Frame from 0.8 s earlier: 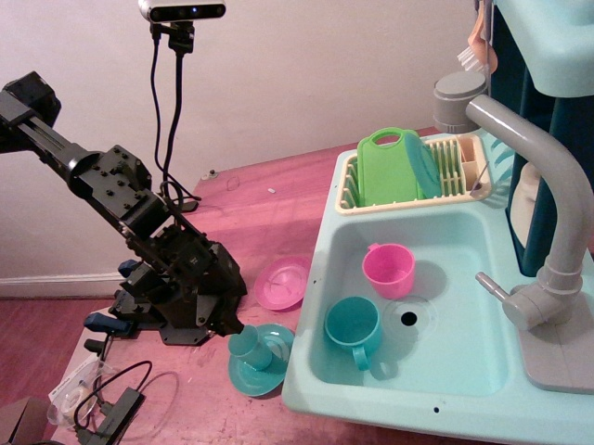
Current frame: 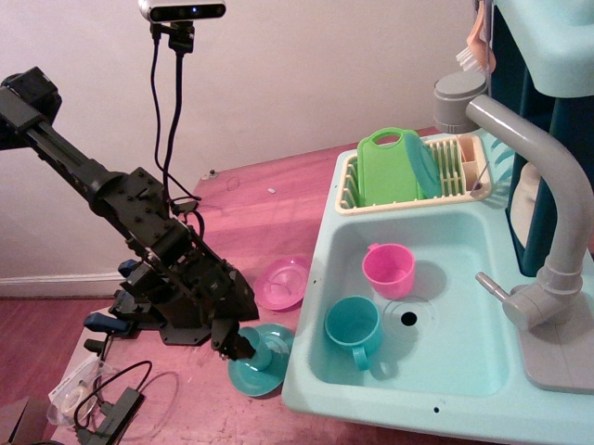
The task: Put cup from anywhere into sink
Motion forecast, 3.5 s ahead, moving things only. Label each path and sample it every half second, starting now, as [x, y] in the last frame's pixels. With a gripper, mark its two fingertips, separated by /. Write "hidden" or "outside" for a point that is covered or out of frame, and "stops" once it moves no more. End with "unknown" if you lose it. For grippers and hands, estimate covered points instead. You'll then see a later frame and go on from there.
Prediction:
teal plastic tumbler: [253, 350] [249, 350] [244, 350] [234, 349] [214, 324] [233, 307] [290, 315] [335, 322]
teal plastic plate: [262, 360] [256, 353] [251, 347] [242, 347] stops
black robot gripper: [230, 357]/[251, 353] [231, 365]/[253, 358] [231, 373]/[255, 363] [230, 366]/[257, 350] [207, 332]/[235, 317] [230, 314]/[256, 298] [299, 325]/[324, 306] [355, 334]/[378, 312]

